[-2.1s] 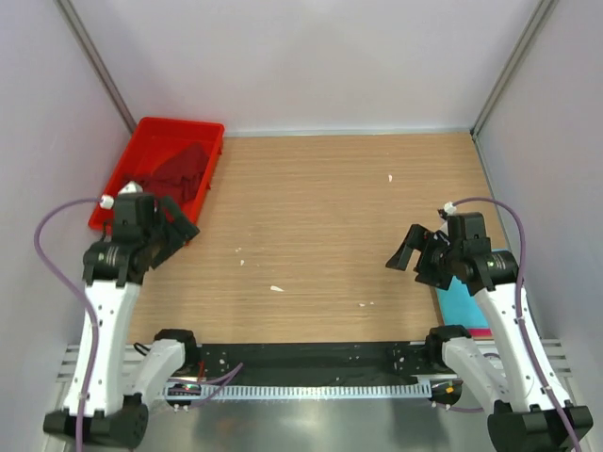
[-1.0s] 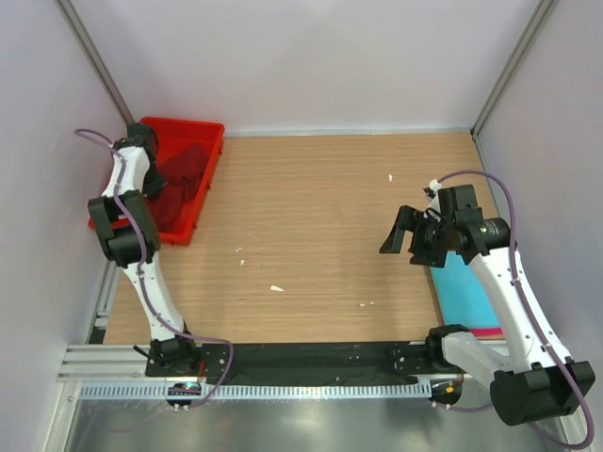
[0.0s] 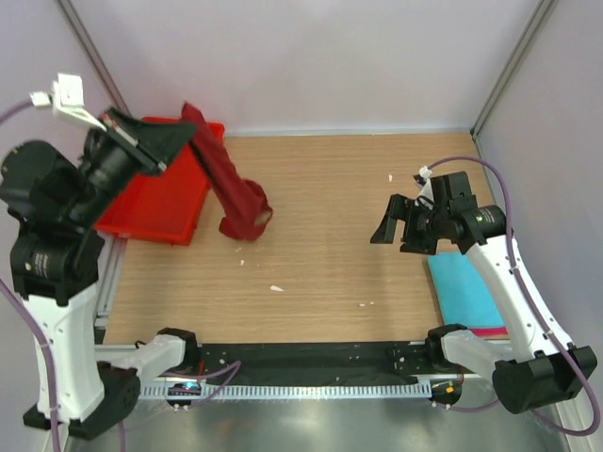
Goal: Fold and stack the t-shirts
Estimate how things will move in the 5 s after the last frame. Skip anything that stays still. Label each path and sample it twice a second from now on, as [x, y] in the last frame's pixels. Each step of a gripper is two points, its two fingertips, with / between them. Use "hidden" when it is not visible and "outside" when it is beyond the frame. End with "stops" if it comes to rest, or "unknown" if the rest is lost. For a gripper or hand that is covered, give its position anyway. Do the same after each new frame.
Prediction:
dark red t-shirt: [232, 186] [245, 239] [239, 218] [249, 219] [315, 271] [305, 275] [296, 280] [287, 284] [287, 283] [283, 277] [280, 260]
robot's left gripper: [197, 120]/[197, 120] [224, 156]/[224, 156] [220, 143]/[220, 143] [196, 146]/[196, 146] [179, 208]/[179, 208] [184, 231]/[212, 219] [263, 268]/[284, 264] [291, 283]/[307, 281] [304, 289]/[310, 289] [303, 245]/[303, 245] [277, 186]/[277, 186]
robot's right gripper: [372, 240]/[400, 248] [291, 266]/[311, 257] [258, 266]/[276, 254] [284, 222]/[284, 222] [346, 218]/[346, 218] [348, 235]/[375, 236] [356, 281]/[379, 284] [354, 279]/[366, 281] [355, 286]/[367, 288] [369, 255]/[369, 255] [345, 229]/[349, 229]

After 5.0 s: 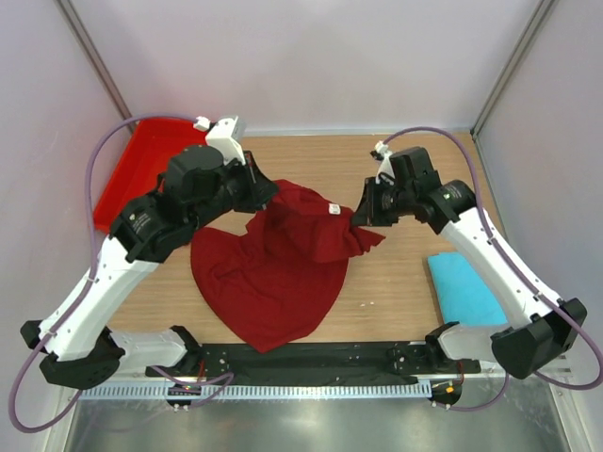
dark red t-shirt: [281, 259] [271, 278] [271, 278] [267, 270] [256, 247] [250, 231] [253, 218] [302, 227] [318, 230] stops
robot's left gripper: [278, 186]/[278, 186] [273, 200]/[273, 200] [276, 203]/[276, 203] [267, 195]/[267, 195] [198, 141]/[198, 141] [158, 113]/[158, 113] [312, 155]/[312, 155] [381, 268]/[403, 275] [251, 224]/[270, 218] [226, 256]/[254, 248] [204, 276]/[223, 270]
robot's right gripper: [351, 224]/[352, 224] [330, 276]/[348, 273] [307, 290]/[326, 280] [308, 266]/[308, 266] [290, 159]/[290, 159] [247, 95]/[247, 95] [338, 97]/[338, 97] [388, 182]/[395, 184] [401, 194]/[428, 199] [371, 211]/[397, 218] [377, 221]/[393, 223]

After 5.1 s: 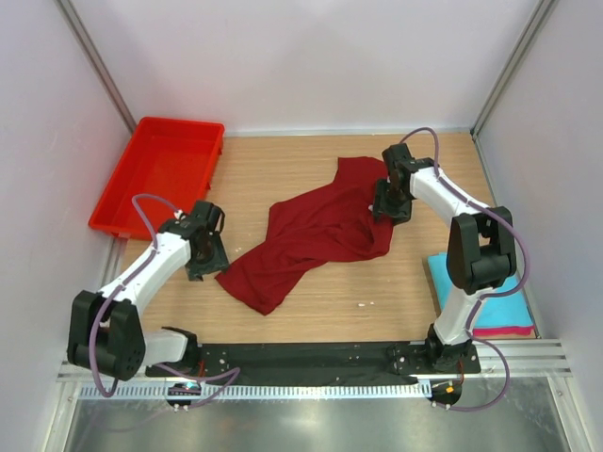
dark red t-shirt: [318, 230] [318, 230] [318, 230] [297, 210] [291, 220] [296, 237] stops
robot's left gripper: [204, 279]/[222, 272] [212, 277]/[226, 273] [221, 275]/[221, 275] [186, 202]/[186, 202] [185, 254]/[185, 254] [202, 265]/[202, 265] [208, 268]/[208, 268] stops
robot's right gripper: [377, 221]/[393, 224] [371, 220]/[386, 223] [368, 219]/[386, 223] [379, 210]/[379, 210] [384, 289]/[396, 294] [359, 241]/[373, 246] [340, 235]/[360, 237] [365, 207]/[388, 207] [341, 214]/[352, 215] [343, 224]/[351, 224] [340, 226]/[345, 226]

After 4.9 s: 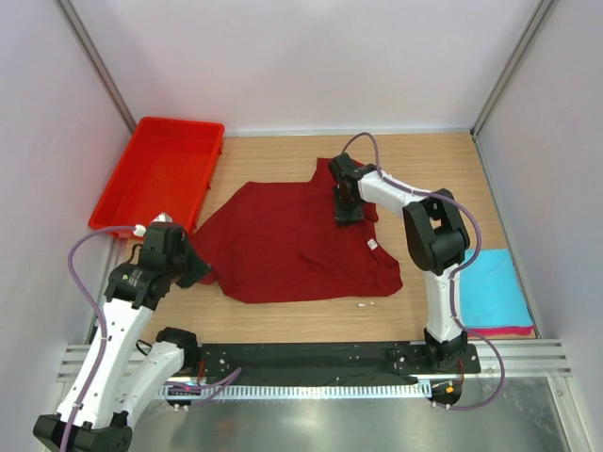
dark red t-shirt: [296, 237] [296, 237] [296, 237] [296, 237] [299, 235] [302, 229] [296, 229] [296, 230] [296, 230] [296, 230] [297, 223]
robot's left gripper: [210, 268]/[210, 268] [210, 269]/[210, 269] [210, 271]/[210, 271] [210, 271]/[210, 271] [207, 266]/[207, 266] [200, 252]/[200, 252] [200, 266]/[200, 266] stops
robot's right gripper: [340, 226]/[345, 226] [339, 227]/[346, 227] [340, 229]/[346, 228] [341, 226]/[342, 226] [353, 200]/[353, 200] [359, 181]/[359, 181] [357, 294]/[357, 294] [346, 289]/[357, 289] [353, 299]/[366, 300] [351, 301]/[360, 301] [361, 285]/[361, 285]

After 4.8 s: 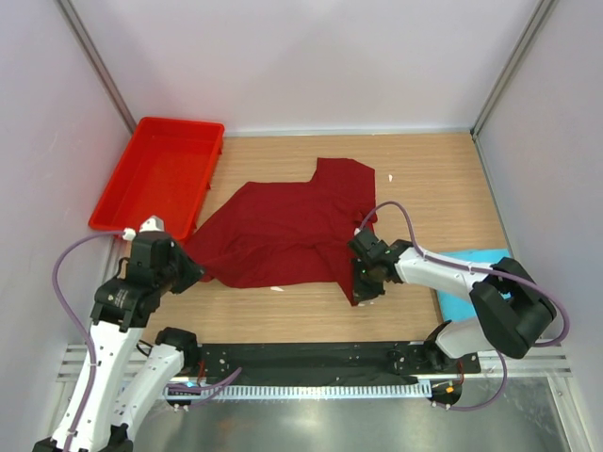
dark red t-shirt: [296, 230] [300, 209] [304, 188] [331, 208] [347, 271] [307, 273] [313, 248] [313, 247] [310, 252] [306, 262] [303, 269]
robot's left gripper: [204, 269]/[204, 269] [192, 252]/[192, 252] [183, 195]/[183, 195] [95, 166]/[95, 166] [104, 148]/[104, 148] [211, 172]/[211, 172] [229, 166]/[229, 166] [221, 159]/[221, 159] [214, 165]/[214, 165] [213, 180]/[213, 180] [208, 181]/[208, 181]
robot's right gripper: [356, 299]/[356, 299] [393, 209]/[393, 209] [476, 114]/[476, 114] [601, 125]/[601, 125] [554, 104]/[554, 104] [398, 147]/[398, 147] [396, 137]/[396, 137] [401, 134]/[401, 134] [387, 176]/[387, 176] [397, 208]/[397, 208] [395, 235]/[395, 235]

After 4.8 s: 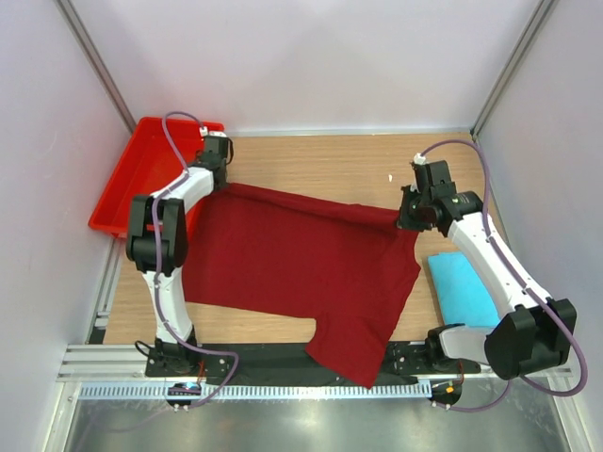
dark red t-shirt: [303, 268] [303, 270] [302, 272] [301, 272] [301, 272] [301, 272] [324, 256] [333, 249] stops
robot's left gripper: [210, 184]/[210, 184] [207, 190]/[207, 190] [207, 193]/[207, 193] [204, 201]/[205, 201] [200, 203]/[211, 203] [221, 211]/[231, 211] [229, 211]/[238, 210] [242, 209]/[249, 208] [227, 215]/[239, 211] [223, 211]/[227, 199] [214, 217]/[216, 206]
robot's right gripper: [397, 225]/[397, 225] [393, 241]/[393, 241] [396, 244]/[396, 244] [395, 258]/[396, 258] [384, 248]/[406, 254] [381, 223]/[392, 230] [399, 209]/[411, 216] [395, 184]/[418, 191] [386, 204]/[409, 214] [388, 203]/[410, 216] [391, 208]/[415, 221]

